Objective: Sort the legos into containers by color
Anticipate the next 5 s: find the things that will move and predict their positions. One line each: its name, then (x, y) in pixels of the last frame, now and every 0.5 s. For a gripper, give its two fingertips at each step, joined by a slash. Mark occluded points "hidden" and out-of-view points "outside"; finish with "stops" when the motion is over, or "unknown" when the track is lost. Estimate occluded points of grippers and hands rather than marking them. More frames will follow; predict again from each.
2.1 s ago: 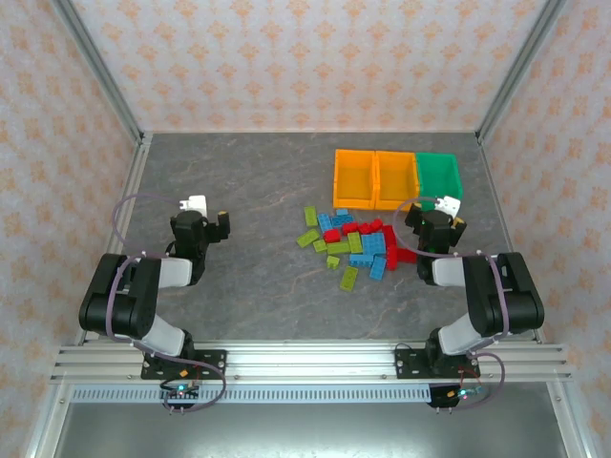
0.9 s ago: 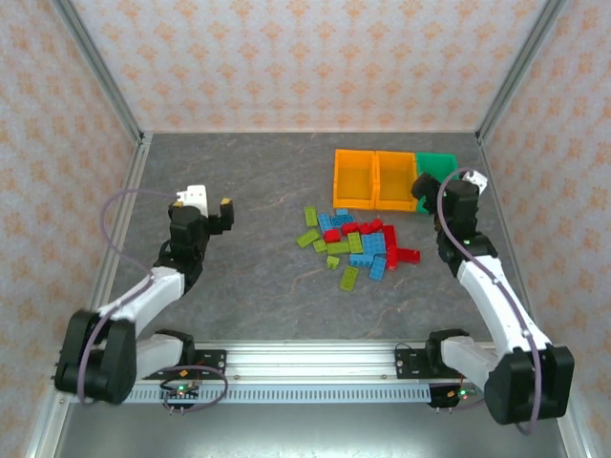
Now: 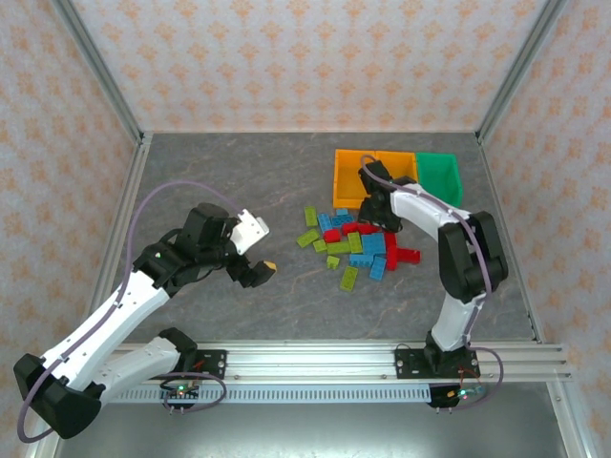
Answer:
small red lego brick: (376, 225) (376, 225) hidden hidden hidden hidden (426, 175) (426, 175) hidden hidden (426, 175)
long red lego brick: (390, 236) (390, 236) (403, 239) (403, 239) (403, 239) (403, 239) (403, 239) hidden (433, 190) stops
robot's left gripper: (252, 234)/(273, 265) (249, 233)/(271, 264) (248, 234)/(270, 264) (246, 234)/(268, 264) (243, 233)/(266, 264) (242, 233)/(265, 263) (244, 235)/(267, 265) (245, 236)/(267, 265) (244, 235)/(267, 264) (238, 213)/(267, 218) (289, 208)/(307, 202)
robot's right gripper: (368, 219)/(388, 224) (369, 218)/(383, 226) (371, 221)/(378, 226) (399, 198)/(405, 204) (431, 167)/(442, 177) (409, 196)/(429, 208) (393, 235)/(407, 240) (428, 194)/(438, 199) (436, 176)/(449, 183) (414, 173)/(433, 186) (348, 228)/(371, 234)

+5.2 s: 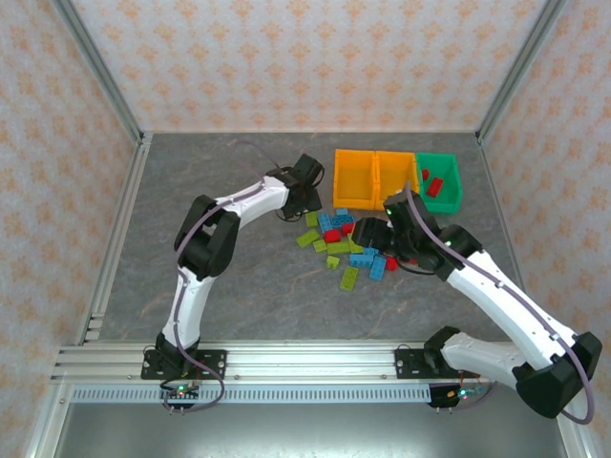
long green lego brick: (311, 217) (311, 219) (314, 203) (331, 194) (348, 184) (358, 178) stops
long blue lego brick: (325, 223) (325, 223) (325, 223) (325, 223) (325, 223) (325, 224) (325, 225) (339, 217) (363, 203) (387, 190) (397, 184)
robot's left gripper: (295, 210)/(312, 205) (304, 214)/(313, 212) (309, 196)/(317, 195) (344, 172)/(356, 173) (334, 160)/(351, 161) (244, 188)/(266, 202) (250, 224)/(271, 260) (250, 224)/(271, 260) (248, 222)/(270, 258) (247, 221)/(269, 255) (269, 208)/(295, 223)
robot's right gripper: (358, 232)/(382, 240) (368, 232)/(393, 241) (371, 230)/(396, 240) (379, 229)/(404, 241) (375, 232)/(401, 242) (321, 221)/(343, 218) (316, 218)/(333, 212) (319, 218)/(326, 217) (387, 157)/(394, 158) (390, 158)/(406, 160) (381, 197)/(404, 203)

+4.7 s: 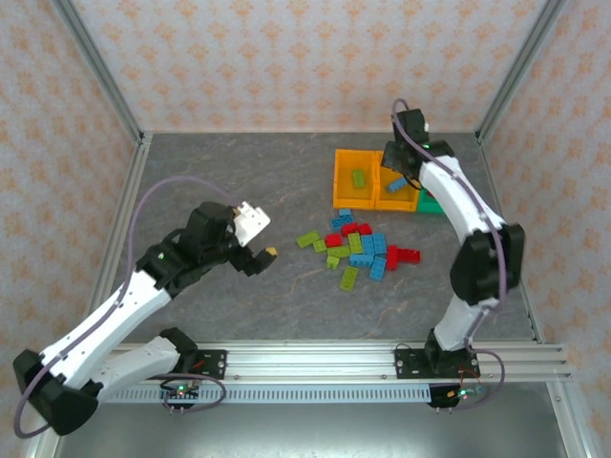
long green lego brick: (308, 239) hidden hidden hidden (333, 188) (357, 172) (355, 195) hidden hidden hidden (355, 195)
small blue lego brick: (345, 213) (345, 213) (345, 213) (345, 213) (345, 213) (345, 213) (345, 213) hidden hidden hidden (392, 177)
robot's left gripper: (247, 219)/(272, 249) (280, 220)/(302, 233) (294, 236)/(308, 249) (300, 240)/(307, 246) (337, 180)/(346, 184) (347, 165)/(362, 169) (304, 167)/(321, 174) (259, 220)/(277, 248) (265, 226)/(281, 261) (263, 230)/(279, 267) (263, 228)/(279, 266)
robot's right gripper: (391, 158)/(409, 162) (388, 219)/(412, 226) (391, 223)/(416, 231) (392, 222)/(416, 231) (393, 219)/(417, 228) (403, 225)/(428, 235) (372, 224)/(398, 230) (338, 213)/(357, 214) (338, 214)/(350, 214) (362, 198)/(371, 200) (393, 163)/(406, 168)

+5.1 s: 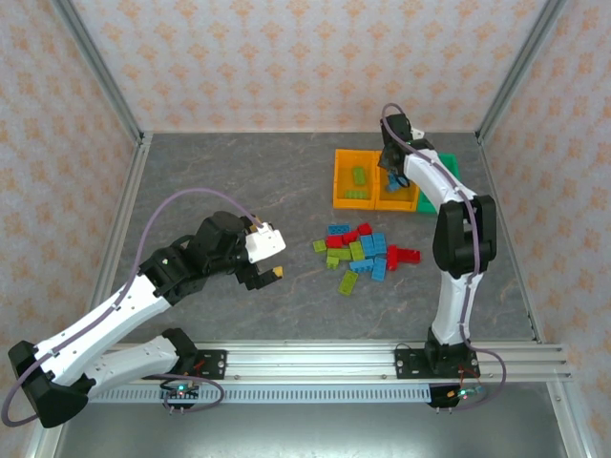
long blue lego brick: (339, 230) (339, 230) (339, 230) (339, 230) hidden hidden (391, 185) stops
robot's right gripper: (391, 161)/(408, 167) (337, 194)/(362, 195) (326, 230)/(355, 223) (327, 231)/(350, 228) (332, 226)/(350, 225) (399, 160)/(416, 169) (391, 157)/(415, 169) (386, 236)/(409, 247) (386, 255)/(404, 264) (388, 257)/(397, 262) (399, 243)/(405, 246)

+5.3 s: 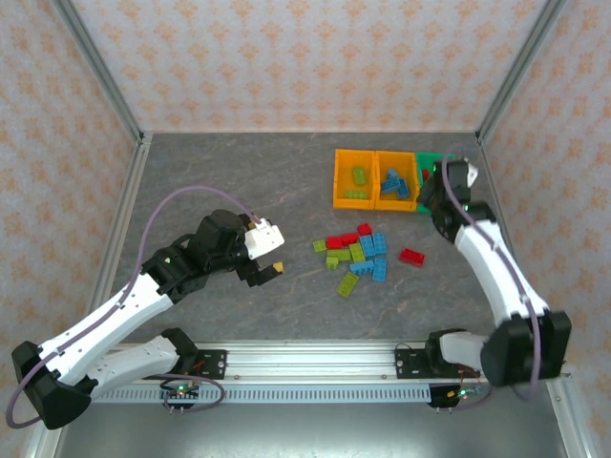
long red lego brick: (411, 257) (411, 257) (411, 257) (411, 257) hidden hidden (432, 177) stops
robot's left gripper: (261, 226)/(279, 262) (261, 226)/(280, 262) (261, 226)/(280, 262) (262, 227)/(280, 262) (262, 227)/(280, 262) (262, 226)/(280, 262) (272, 223)/(292, 257) (298, 225)/(321, 234) (310, 240)/(325, 250) (314, 241)/(323, 249) (319, 232)/(326, 238)
robot's right gripper: (431, 192)/(437, 196) (434, 164)/(449, 174) (407, 221)/(436, 242) (397, 254)/(424, 267) (412, 232)/(430, 244) (438, 164)/(456, 180) (428, 168)/(452, 190) (381, 243)/(406, 254) (380, 254)/(407, 268) (377, 248)/(403, 263) (378, 238)/(404, 254)

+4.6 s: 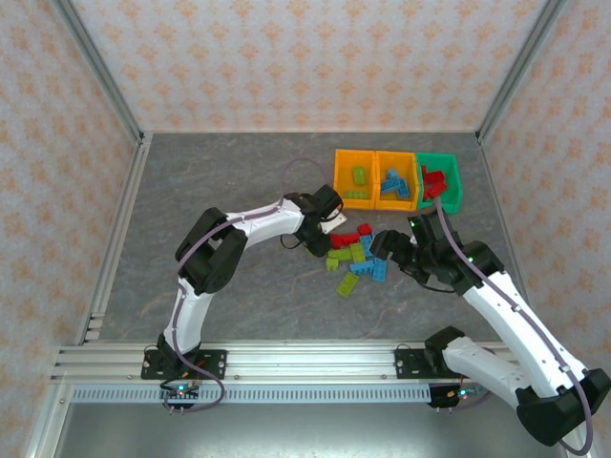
small green lego brick: (314, 248) hidden hidden (358, 173) (358, 173) (358, 173) (358, 173) hidden hidden (358, 173) (358, 173)
small green lego brick: (332, 264) (332, 264) (332, 264) (332, 264) (332, 264) hidden hidden hidden (351, 187) (345, 189) (345, 189)
robot's left gripper: (315, 242)/(322, 249) (326, 213)/(333, 219) (355, 161)/(363, 167) (338, 161)/(352, 168) (320, 243)/(339, 249) (320, 266)/(335, 271) (325, 263)/(334, 266) (350, 188)/(360, 190) (347, 164)/(364, 169) (321, 176)/(339, 184) (287, 223)/(301, 257)
robot's right gripper: (377, 247)/(403, 262) (379, 235)/(404, 252) (388, 232)/(413, 250) (386, 234)/(412, 253) (377, 235)/(405, 251) (381, 238)/(410, 255) (380, 242)/(408, 258) (380, 241)/(408, 257) (382, 238)/(408, 256) (363, 252)/(390, 269) (335, 281)/(360, 293)

